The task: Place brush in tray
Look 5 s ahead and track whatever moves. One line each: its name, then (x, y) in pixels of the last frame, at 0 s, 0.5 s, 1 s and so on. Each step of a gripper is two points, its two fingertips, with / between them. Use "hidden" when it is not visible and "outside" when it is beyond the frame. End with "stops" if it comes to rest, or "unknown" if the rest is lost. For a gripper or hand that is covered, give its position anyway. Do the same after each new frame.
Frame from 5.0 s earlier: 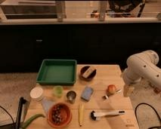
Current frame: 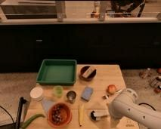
white dish brush with black bristles: (107, 114) (107, 114) (107, 114) (107, 114) (107, 114) (107, 114) (107, 113) (108, 113) (108, 112) stops
robot's right gripper: (113, 125)/(107, 104) (113, 126)/(107, 105) (113, 127)/(108, 106) (114, 126)/(109, 106) (114, 126)/(109, 106) (112, 120)/(109, 109) (111, 115)/(111, 113) (111, 114)/(111, 112) (111, 114)/(111, 112) (111, 112)/(111, 111) (112, 110)/(112, 109)

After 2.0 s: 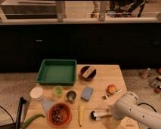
white dish brush with black bristles: (107, 114) (107, 114) (107, 113) (108, 113) (108, 112) (108, 111) (108, 111) (105, 108) (103, 105) (100, 102) (97, 99)
robot's right gripper: (114, 126)/(109, 106) (112, 120)/(109, 109) (111, 115)/(111, 113) (111, 114)/(111, 112) (111, 114)/(111, 112) (111, 112)/(111, 111) (112, 110)/(112, 109) (110, 106)/(110, 105) (108, 103)/(108, 102) (105, 99)/(105, 98) (102, 97)/(102, 96)

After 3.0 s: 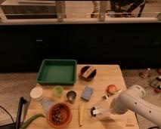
white dish brush with black bristles: (108, 111) (105, 108) (103, 105) (100, 102) (97, 99) (95, 96) (92, 93) (90, 90) (87, 87) (85, 84) (82, 81)
robot's right gripper: (112, 110)/(112, 109) (110, 106)/(110, 105) (108, 103)/(108, 102) (105, 99)/(105, 98) (102, 97)/(102, 96) (99, 94)/(99, 93) (96, 91)/(96, 90) (92, 87)/(91, 86) (89, 84)/(89, 83) (87, 82)/(87, 81) (85, 80)/(84, 79)

